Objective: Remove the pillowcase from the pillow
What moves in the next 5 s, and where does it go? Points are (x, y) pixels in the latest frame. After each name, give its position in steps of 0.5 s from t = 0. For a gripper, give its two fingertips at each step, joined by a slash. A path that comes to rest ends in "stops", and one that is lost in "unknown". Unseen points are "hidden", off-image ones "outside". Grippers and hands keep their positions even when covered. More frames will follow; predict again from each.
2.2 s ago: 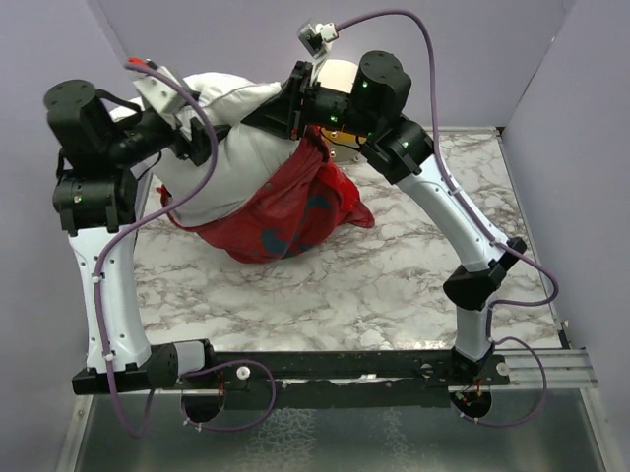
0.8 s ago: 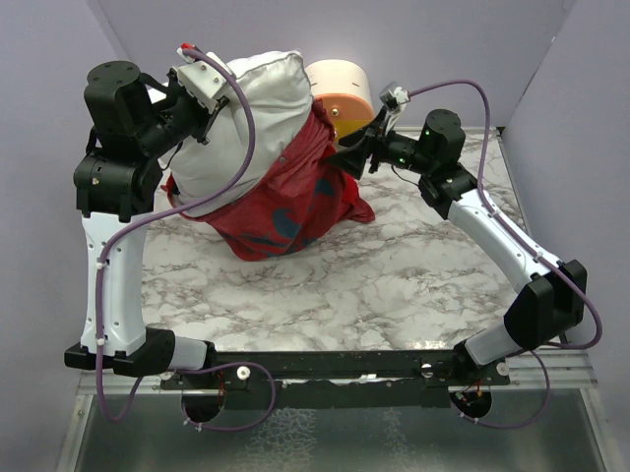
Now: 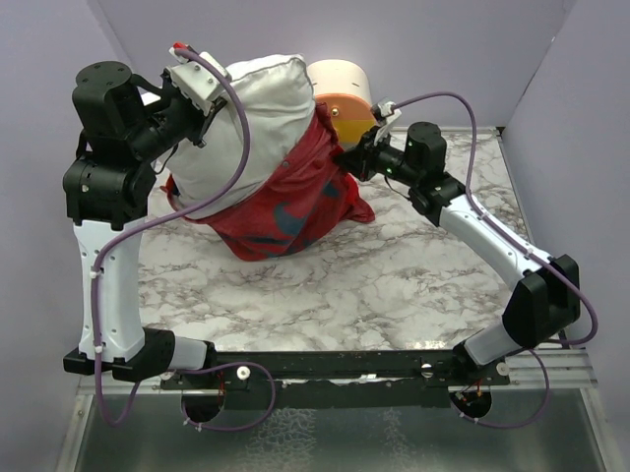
white pillow: (246, 150) (248, 140) (250, 130) (238, 132) (234, 155) (228, 159) (234, 152) (325, 116) (330, 127) (326, 145) (329, 140)
red patterned pillowcase: (282, 198) (285, 205) (285, 206) (268, 211) (242, 228) (240, 230) (242, 229) (266, 187) (266, 195) (261, 211) (259, 212)
robot's left gripper: (221, 95)/(222, 96) (198, 70)/(200, 72) (182, 41)/(184, 42) (187, 52)/(189, 53) (222, 76)/(224, 78) (230, 88)/(231, 89) (212, 75)/(247, 105) (204, 147)/(235, 173) (168, 187)/(194, 203) (203, 188)/(223, 207) (218, 208)/(219, 208)
robot's right gripper: (336, 157)/(337, 157) (355, 181)/(356, 181) (358, 195)/(359, 195) (358, 137)/(387, 132) (305, 118)/(318, 84) (248, 149)/(258, 110) (280, 115)/(281, 113) (377, 115)/(378, 114) (385, 127)/(386, 126) (382, 136)/(382, 135) (384, 128)/(384, 127)

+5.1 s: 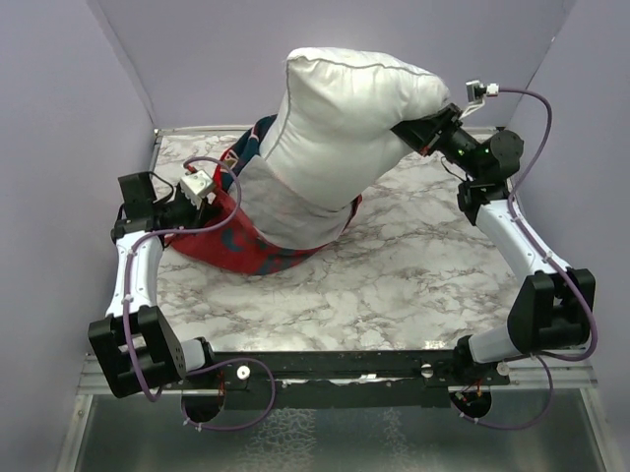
white pillow: (330, 139) (360, 130) (358, 128) (372, 116) (272, 132) (215, 174) (218, 178) (219, 178) (216, 172) (212, 165) (181, 131)
red patterned pillowcase: (259, 212) (271, 216) (268, 231) (325, 246) (320, 238) (307, 242) (305, 241) (303, 238) (298, 238) (293, 238) (290, 219)
robot's left gripper: (217, 210)/(218, 210) (202, 211)/(202, 212) (174, 218)/(174, 219) (181, 137)/(212, 169) (180, 79)/(220, 125) (181, 70)/(222, 126) (203, 114)/(207, 119) (194, 106)/(196, 108) (194, 101)/(195, 103) (185, 82)/(187, 84) (118, 0)/(121, 2)
robot's right gripper: (390, 122)/(391, 121) (447, 110)/(447, 111) (450, 112)/(450, 113) (409, 78)/(410, 78) (289, 106)/(289, 104) (224, 155)/(225, 153) (237, 172)/(245, 145) (355, 198)/(374, 186) (347, 224)/(360, 206) (336, 216)/(337, 216) (352, 208)/(352, 207)

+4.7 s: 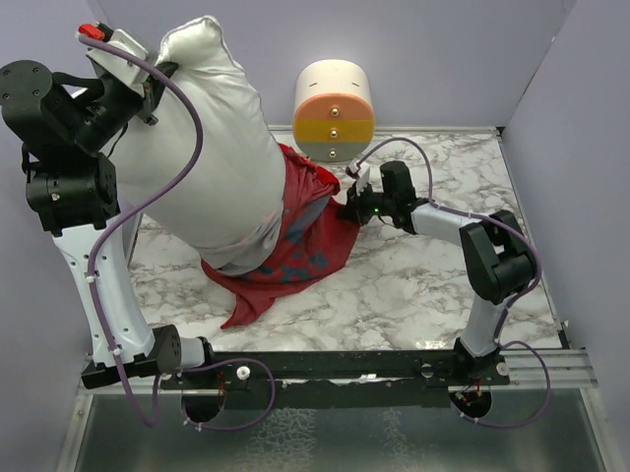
white pillow: (205, 154) (165, 115) (157, 103) (113, 93) (162, 145) (204, 185) (234, 214) (233, 225) (246, 213) (251, 197) (235, 193)
red patterned pillowcase: (289, 238) (290, 206) (337, 179) (406, 197) (418, 200) (422, 204) stops
robot's left gripper: (168, 57)/(170, 58) outside outside outside (86, 9)/(89, 10) (176, 73)/(177, 74) (225, 157)/(226, 158) (222, 209)/(223, 210) (206, 275)/(206, 276) (173, 211)/(203, 240) (101, 156)/(147, 166)
robot's right gripper: (338, 216)/(338, 215) (360, 204)/(361, 204) (438, 186)/(438, 186) (506, 152)/(506, 153) (478, 114)/(479, 115) (422, 141)/(438, 150) (424, 136)/(442, 145) (358, 167)/(375, 166) (310, 229)/(322, 222) (309, 208)/(325, 199) (320, 191)/(349, 178)

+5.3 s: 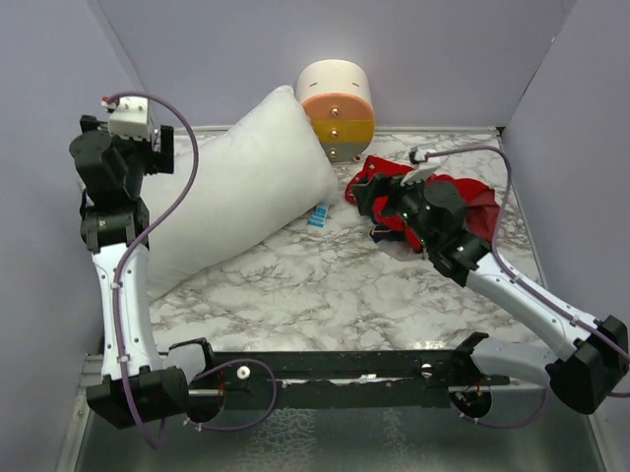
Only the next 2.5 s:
robot's left gripper: (116, 133)/(164, 139) (173, 208)/(210, 210) (172, 198)/(207, 194) (180, 205)/(215, 201) (178, 200)/(213, 195) (178, 200)/(214, 195)
robot's right gripper: (353, 185)/(387, 179) (435, 206)/(472, 217) (453, 221)/(486, 236) (421, 219)/(454, 221) (415, 216)/(449, 214) (415, 215)/(448, 213)

